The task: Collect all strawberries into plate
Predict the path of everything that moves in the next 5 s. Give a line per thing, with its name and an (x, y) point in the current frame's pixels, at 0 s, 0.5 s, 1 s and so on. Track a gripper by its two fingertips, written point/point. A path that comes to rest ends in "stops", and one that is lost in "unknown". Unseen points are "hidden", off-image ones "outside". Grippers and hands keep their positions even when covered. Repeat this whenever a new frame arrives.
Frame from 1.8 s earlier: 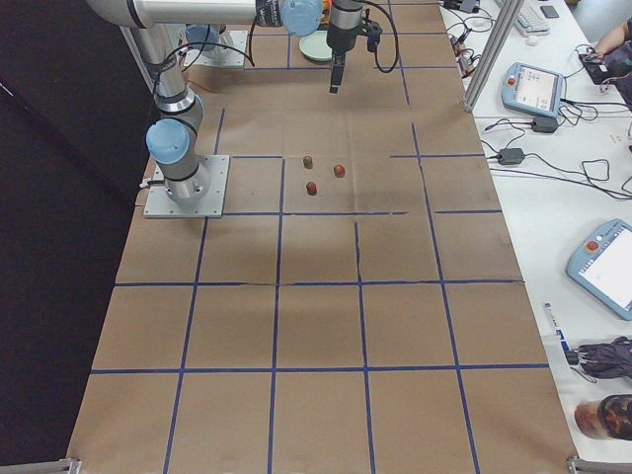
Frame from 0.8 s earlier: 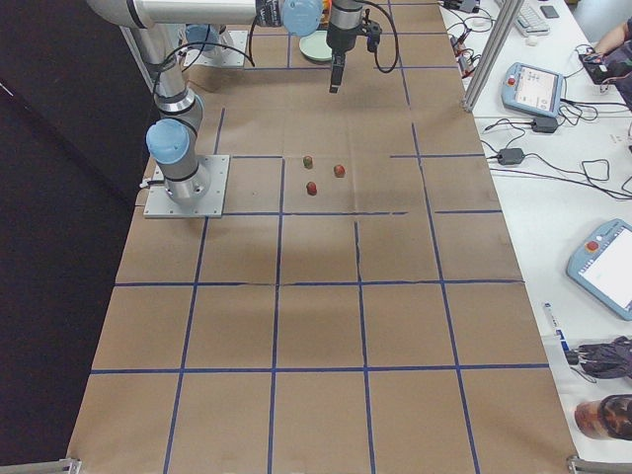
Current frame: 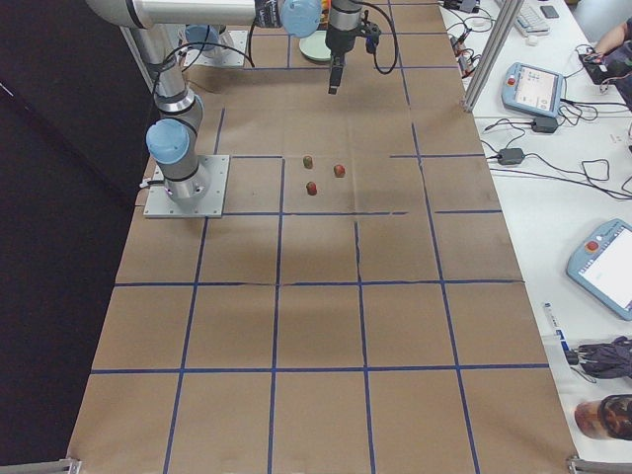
dark red-green strawberry: (308, 162) (308, 162) (308, 162) (308, 162) (308, 162) (313, 157) (318, 152) (323, 144) (325, 118) (327, 99) (329, 102)
robot's right gripper: (333, 73)/(332, 93) (321, 76)/(320, 96) (315, 100)/(318, 120) (317, 142)/(320, 161) (312, 153)/(314, 172) (310, 156)/(311, 172) (312, 161)/(313, 167) (327, 145)/(327, 151) (332, 110)/(332, 116) (330, 98)/(330, 104) (336, 91)/(336, 105)

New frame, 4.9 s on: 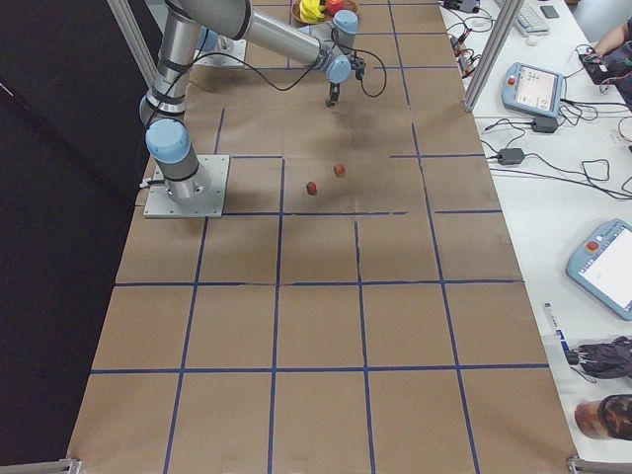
red strawberry: (339, 171) (339, 171) (339, 171) (340, 171) (342, 170) (346, 167) (354, 161) (354, 156) (353, 149) (343, 127) (333, 107)
robot's left gripper: outside/(321, 8) (319, 7)/(321, 18) (332, 32)/(333, 43) (338, 58)/(339, 70) (336, 78)/(337, 90) (331, 88)/(331, 100) (327, 95)/(327, 106) (327, 99)/(328, 103) (332, 91)/(332, 95) (330, 57)/(329, 62) (321, 39)/(319, 44)
robot's right gripper: (335, 92)/(334, 105) (343, 101)/(345, 119) (345, 143)/(348, 163) (338, 160)/(339, 180) (337, 166)/(338, 179) (346, 166)/(347, 173) (352, 159)/(353, 167) (353, 155)/(354, 162) (353, 151)/(354, 158) (342, 124)/(343, 130) (329, 105)/(329, 111)

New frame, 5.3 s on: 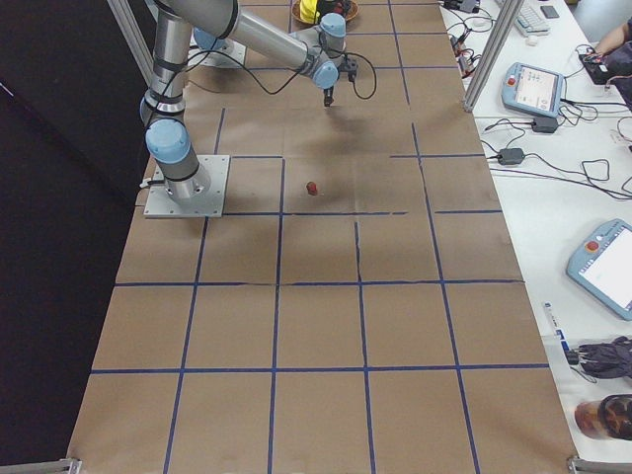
red strawberry: (311, 188) (311, 188) (311, 188) (311, 188) (311, 188) (311, 188) (311, 188) (314, 186) (332, 175) (338, 148) (341, 115)
robot's left gripper: (319, 37)/(317, 41) (320, 34)/(317, 42) (322, 38)/(320, 48) (323, 56)/(325, 65) (324, 74)/(328, 85) (330, 90)/(336, 99) (330, 93)/(336, 102) (328, 97)/(333, 105) (330, 97)/(333, 101) (334, 66)/(334, 70) (325, 41)/(323, 46)
robot's right gripper: (327, 100)/(326, 106) (330, 98)/(329, 106) (341, 85)/(342, 102) (336, 120)/(338, 140) (321, 154)/(323, 175) (313, 170)/(314, 190) (310, 177)/(310, 194) (310, 185)/(310, 192) (329, 176)/(330, 183) (342, 144)/(343, 150) (344, 105)/(344, 110)

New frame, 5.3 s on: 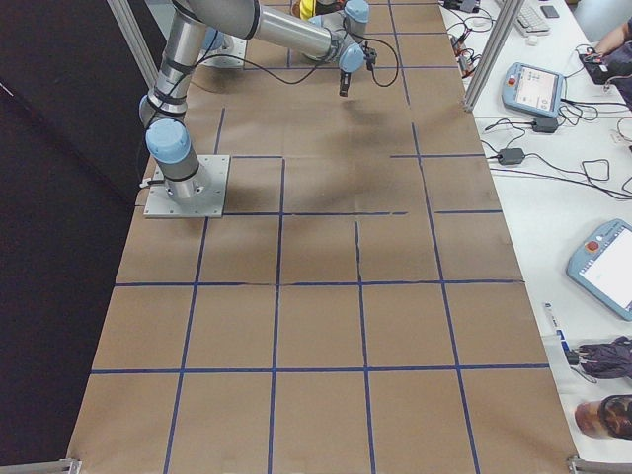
robot's left gripper: (321, 39)/(319, 45) (322, 40)/(320, 50) (322, 49)/(322, 59) (328, 59)/(331, 68) (340, 81)/(346, 92) (344, 92)/(351, 103) (343, 96)/(349, 107) (344, 103)/(347, 107) (343, 86)/(344, 90) (329, 49)/(328, 54) (315, 42)/(313, 46)
robot's right gripper: (342, 90)/(342, 95) (342, 97)/(342, 102) (345, 86)/(344, 101) (344, 79)/(343, 97) (333, 73)/(334, 92) (328, 75)/(330, 95) (328, 74)/(329, 94) stops

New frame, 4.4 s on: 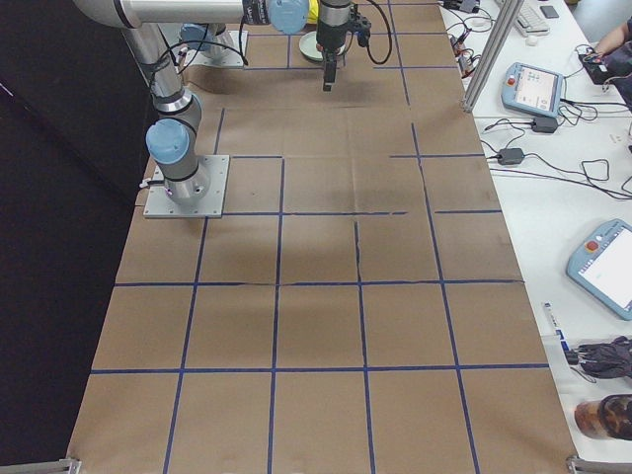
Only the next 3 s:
robot's left gripper: (333, 55)/(332, 60) (316, 42)/(314, 46) (316, 40)/(312, 49) (324, 38)/(321, 50) (328, 28)/(328, 41) outside/(323, 9) outside/(319, 2)

